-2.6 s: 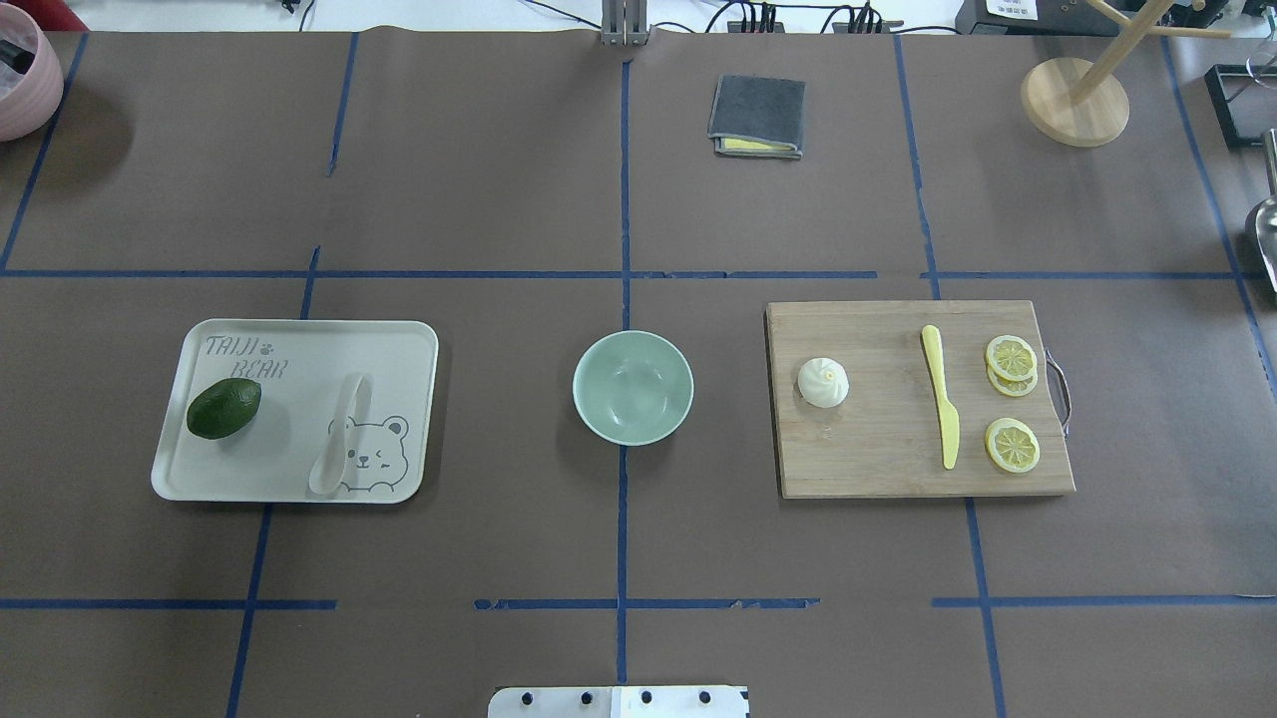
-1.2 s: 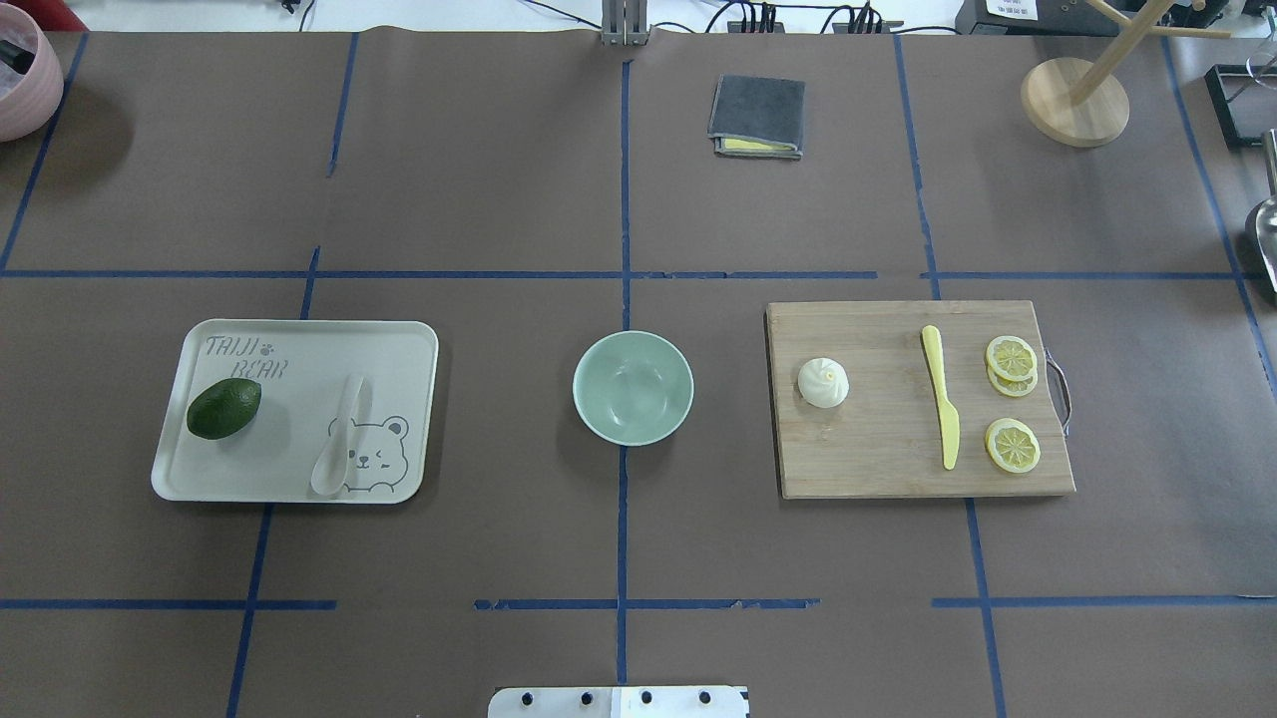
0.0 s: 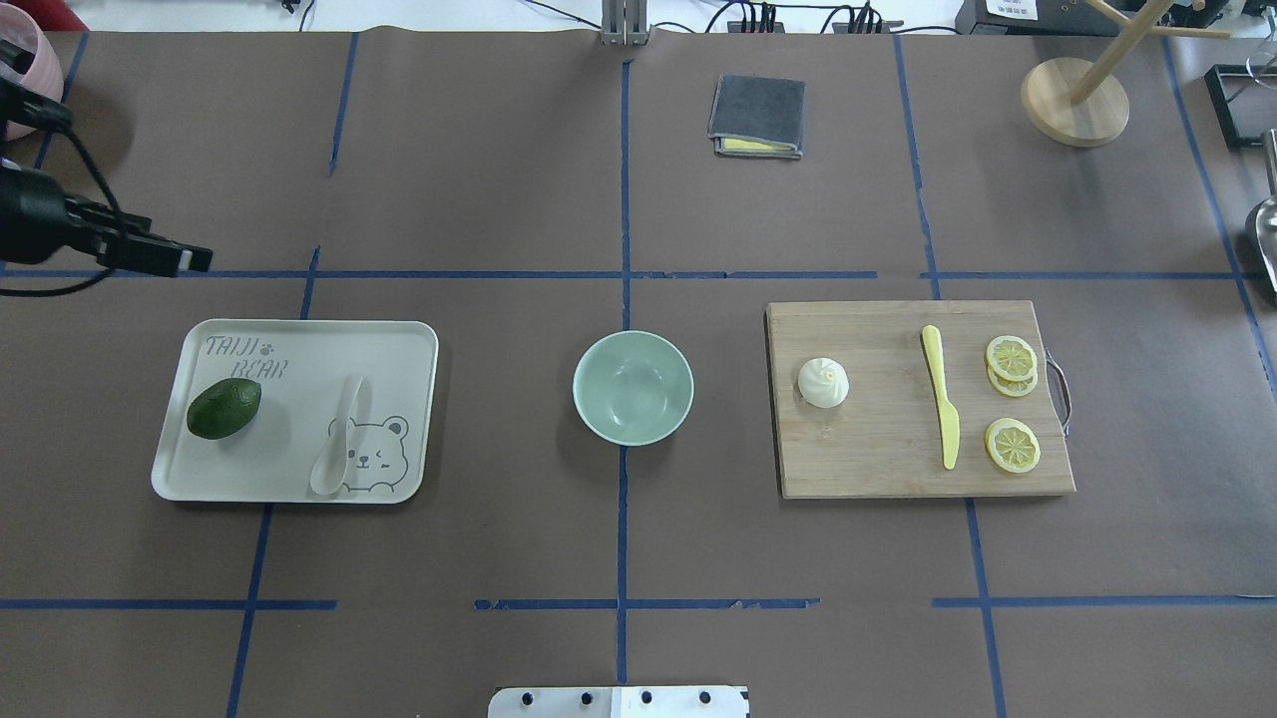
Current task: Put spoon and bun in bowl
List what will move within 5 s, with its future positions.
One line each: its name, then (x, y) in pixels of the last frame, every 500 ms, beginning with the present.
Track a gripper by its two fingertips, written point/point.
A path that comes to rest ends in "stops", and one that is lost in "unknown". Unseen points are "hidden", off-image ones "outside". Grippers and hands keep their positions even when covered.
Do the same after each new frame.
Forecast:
white soup spoon: (337, 439) (337, 439) (337, 439) (337, 439) (337, 439) (337, 438) (341, 431) (468, 396) (531, 391) (585, 391) (618, 387)
robot's left gripper: (154, 230)/(210, 260) (243, 322)/(312, 339) (306, 390)/(367, 401) (323, 400)/(372, 407) (333, 405)/(371, 410) (344, 407)/(363, 410) (356, 399)/(369, 401) (456, 363)/(469, 359) (584, 367)/(597, 359) (603, 383)/(615, 376) (588, 359)/(600, 351)

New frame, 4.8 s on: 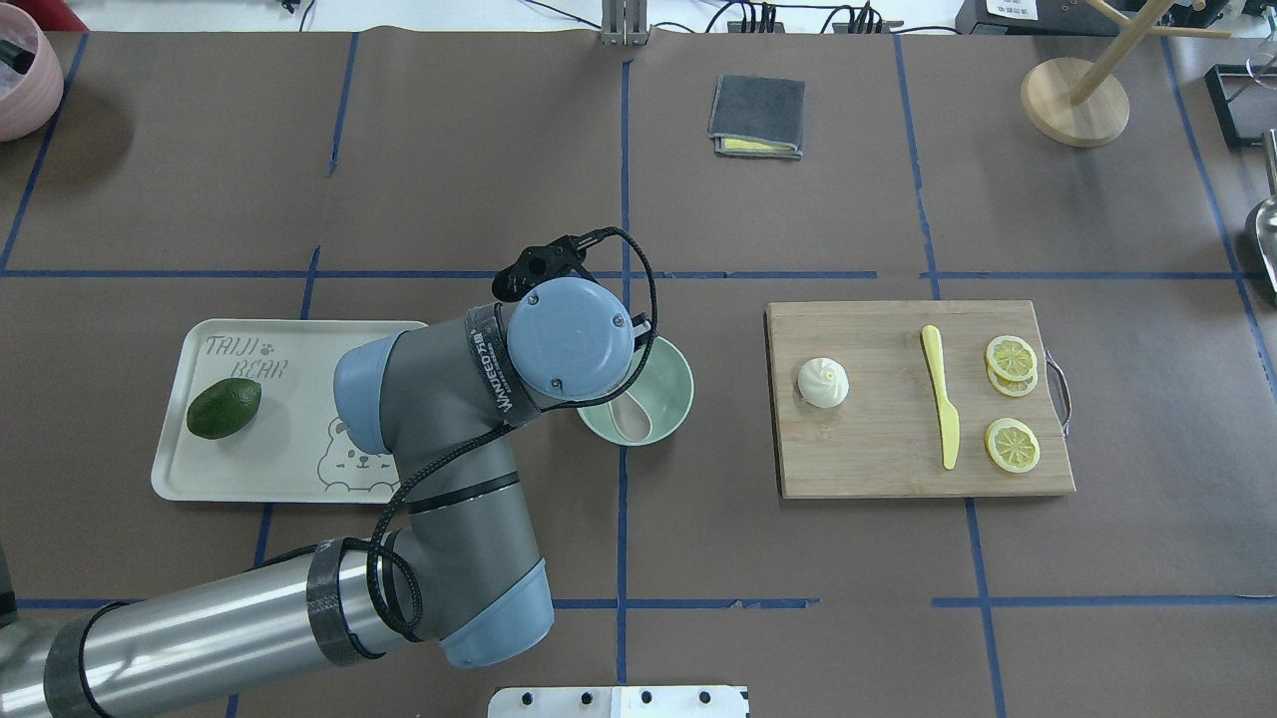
robot's left gripper: (596, 369)/(608, 362) (585, 353)/(598, 346) (561, 355)/(627, 333) (437, 267)/(522, 272) (165, 148)/(245, 191) outside outside outside stops
robot's right gripper: outside outside outside outside (1184, 210)/(1249, 178) (1067, 209)/(1133, 182) (913, 234)/(988, 211) (831, 328)/(903, 302) (815, 373)/(871, 353) (804, 400)/(850, 383) (808, 404)/(835, 394)

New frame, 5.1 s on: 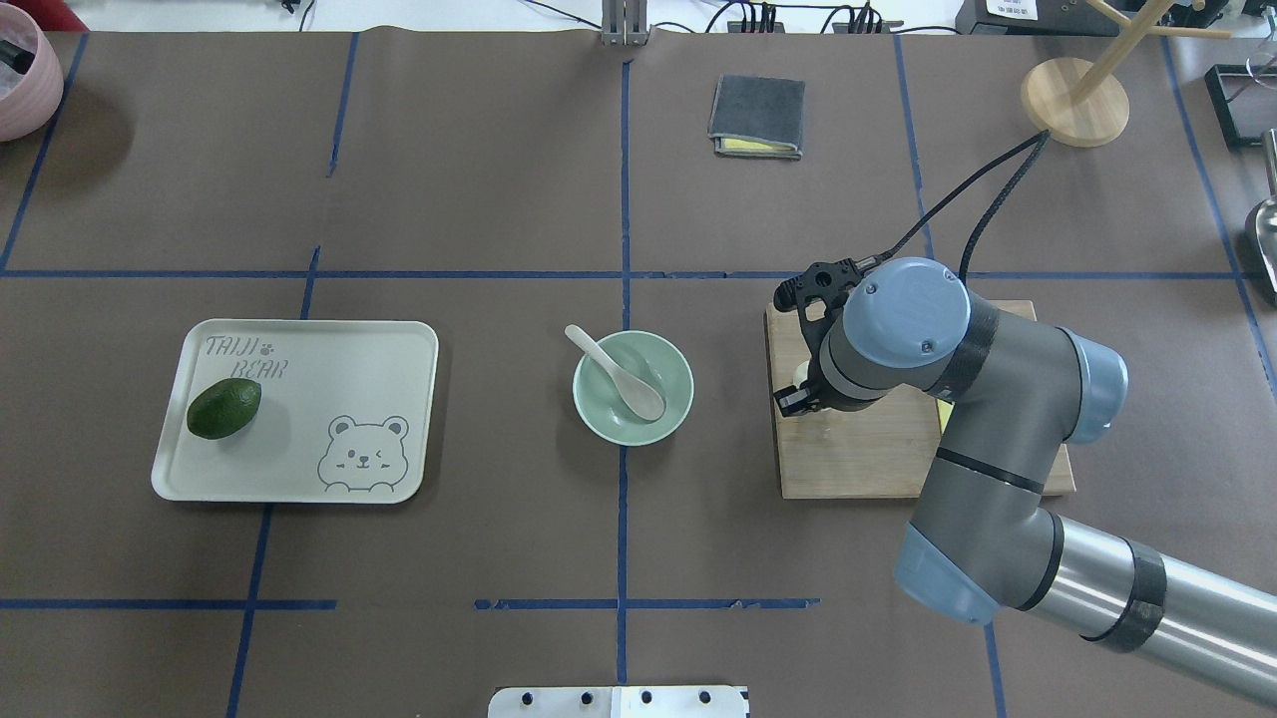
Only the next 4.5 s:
white steamed bun: (822, 381) hidden hidden (661, 386) stops
robot's right gripper: (809, 402)/(828, 395) (741, 373)/(748, 371) (655, 373)/(661, 372) (627, 380)/(675, 370) (693, 282)/(773, 263) (955, 152)/(1026, 119) (1230, 169)/outside outside outside outside

